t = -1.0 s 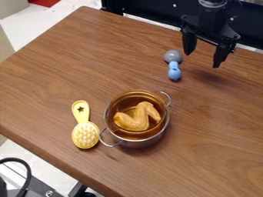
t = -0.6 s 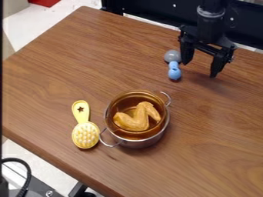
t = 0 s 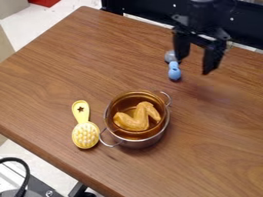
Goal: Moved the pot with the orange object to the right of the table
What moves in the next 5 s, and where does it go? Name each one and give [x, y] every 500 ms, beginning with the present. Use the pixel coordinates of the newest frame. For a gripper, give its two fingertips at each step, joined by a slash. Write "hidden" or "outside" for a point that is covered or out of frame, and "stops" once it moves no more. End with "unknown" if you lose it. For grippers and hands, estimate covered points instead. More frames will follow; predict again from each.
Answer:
steel pot with handles: [136, 121] [136, 121] [136, 121] [136, 121] [136, 121] [136, 121] [136, 122] [149, 121] [171, 121] [192, 121] [202, 126]
transparent amber bowl: [136, 115] [136, 115] [136, 115] [136, 115] [136, 115] [136, 115] [136, 115] [150, 114] [172, 113] [195, 112] [204, 120]
orange toy chicken wing: [137, 117] [137, 117] [137, 117] [137, 117] [137, 117] [137, 117] [137, 118] [150, 117] [172, 117] [194, 117] [203, 124]
black robot gripper: [179, 63]/[205, 74] [161, 65]/[181, 83] [141, 85]/[155, 110] [134, 105]/[145, 135] [135, 123]/[145, 156] [138, 132]/[147, 168] [141, 136]/[147, 160] [155, 139]/[160, 153] [178, 139]/[182, 151] [200, 139]/[204, 149] [212, 146]/[216, 159]

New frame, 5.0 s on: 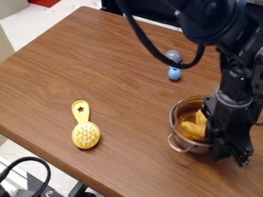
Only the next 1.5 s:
transparent amber bowl: [204, 120] [201, 116] stops
orange toy chicken wing: [203, 124] [199, 117] stops
black robot gripper: [212, 146]/[216, 159] [208, 129]/[228, 155] [208, 106]/[232, 128] [196, 76]/[223, 94]

